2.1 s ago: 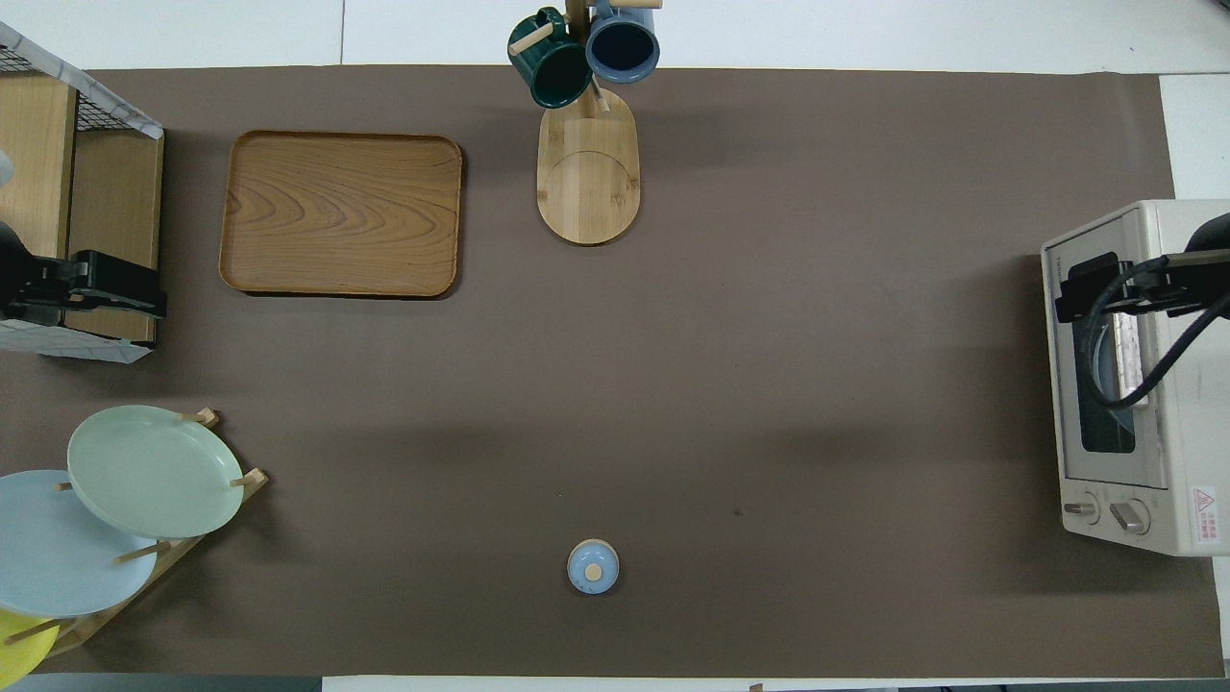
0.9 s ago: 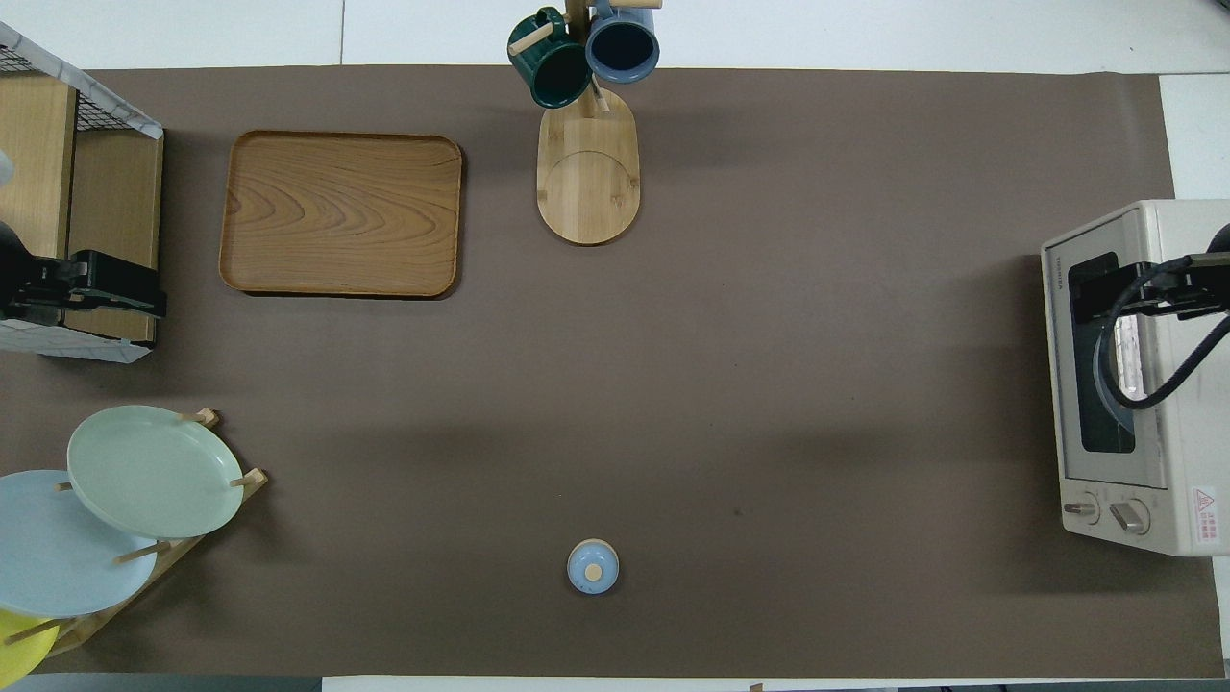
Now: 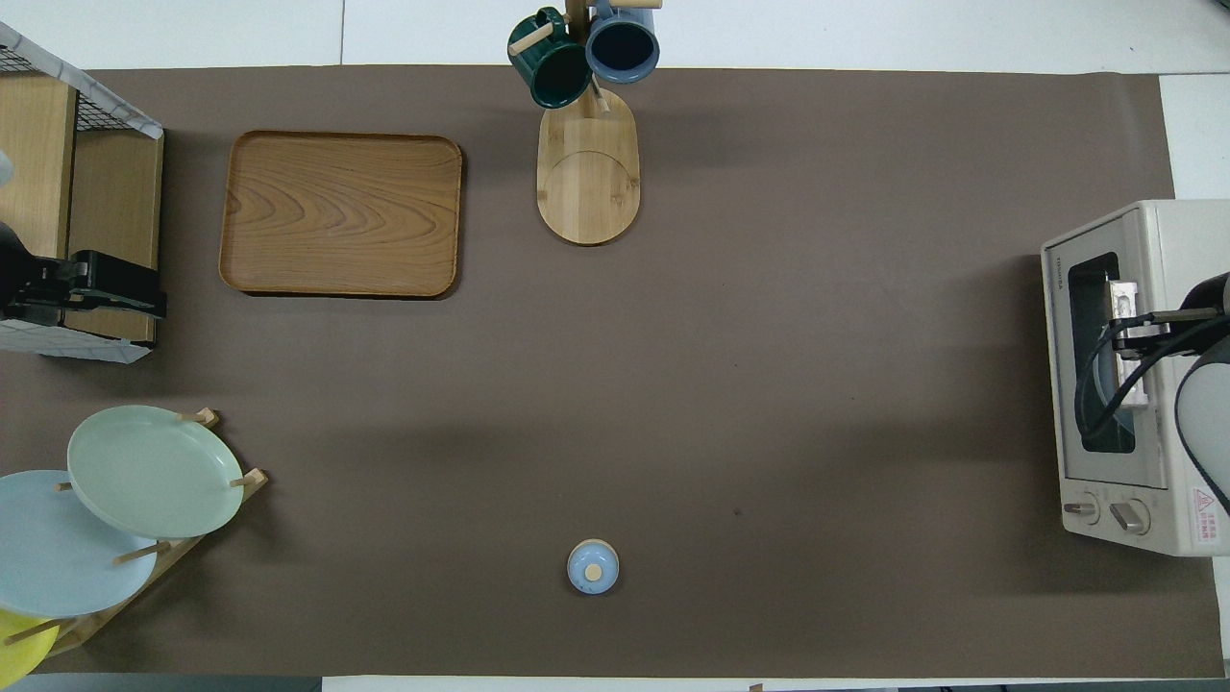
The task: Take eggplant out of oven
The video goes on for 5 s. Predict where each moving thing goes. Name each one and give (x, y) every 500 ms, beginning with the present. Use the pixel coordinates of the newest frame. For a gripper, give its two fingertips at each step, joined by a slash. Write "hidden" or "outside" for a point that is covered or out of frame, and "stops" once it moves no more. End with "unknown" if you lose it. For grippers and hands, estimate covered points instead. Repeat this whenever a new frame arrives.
toaster oven door: (1103, 352) (1103, 352) (1094, 352) (1039, 355) (1007, 360) (996, 361) (996, 361) (996, 361) (996, 361) (996, 361) hidden
light blue plate: hidden hidden hidden hidden hidden hidden (1103, 375) (1080, 372) (1077, 358) (1070, 342) hidden
robot's right gripper: (1137, 351)/(1136, 351) (1153, 355)/(1152, 355) (1116, 352)/(1115, 353) (1009, 345)/(1008, 345) (955, 336)/(954, 336) (926, 338)/(925, 338) (926, 327)/(914, 327) (1031, 337)/(987, 332) (1023, 357)/(990, 354) (1003, 354)/(1000, 355) (889, 322)/(886, 323)

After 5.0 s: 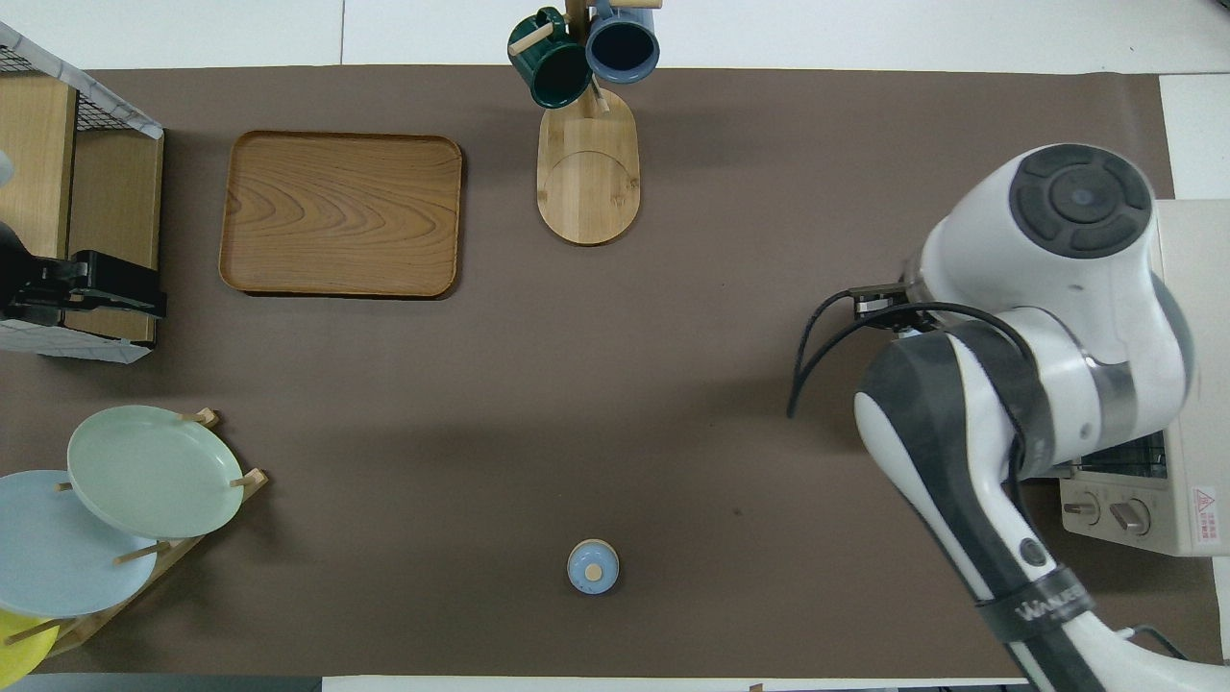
toaster oven door: hidden (996, 361) (996, 361) (996, 361) (996, 361) (996, 361) (996, 361) (996, 361) (996, 361) (1004, 360) (1036, 356)
purple eggplant: hidden hidden (628, 365) hidden hidden (588, 363) stops
robot's left gripper: (151, 301)/(48, 310) (151, 301)/(48, 310) (151, 301)/(48, 310) (151, 301)/(48, 310) (151, 301)/(47, 310) (152, 302)/(48, 310) (161, 303)/(57, 310) (384, 322)/(290, 327) (566, 335)/(490, 344) (610, 352)/(541, 357) (621, 354)/(556, 358)
robot's right gripper: (909, 325)/(906, 325) (651, 333)/(649, 332) (543, 351)/(541, 351) (553, 340)/(522, 330) (731, 288)/(724, 287) (869, 327)/(868, 327) (906, 347)/(905, 347) (909, 360)/(908, 360) (924, 364)/(923, 364) (943, 360)/(942, 360) (1053, 350)/(1052, 350)

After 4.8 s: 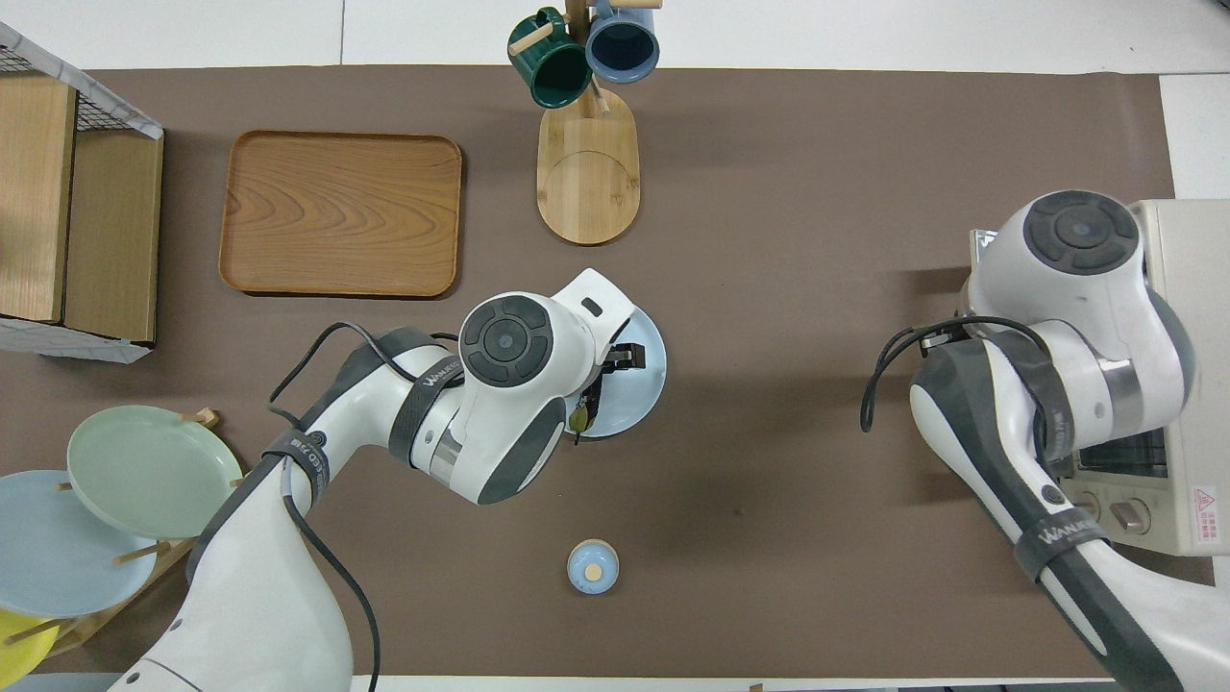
toaster oven door: (1015, 358) (1072, 353) (1099, 352) stops
purple eggplant: (588, 363) (588, 363) (583, 363) (517, 315) (389, 238) (336, 189) (335, 194) stops
robot's left gripper: (622, 355)/(555, 359) (613, 356)/(563, 359) (596, 357)/(575, 359) (546, 314)/(524, 317) (396, 229)/(374, 233) (346, 181)/(325, 183) (346, 189)/(326, 190) (346, 187)/(304, 190) (281, 179)/(201, 184) (209, 233)/(112, 238) (215, 318)/(119, 321)
robot's right gripper: (1000, 354)/(999, 354) (1114, 349)/(1113, 349) (1128, 353)/(1091, 358) (1144, 346)/(1059, 355) (1175, 324)/(1077, 332) (1182, 315)/(1083, 321) stops

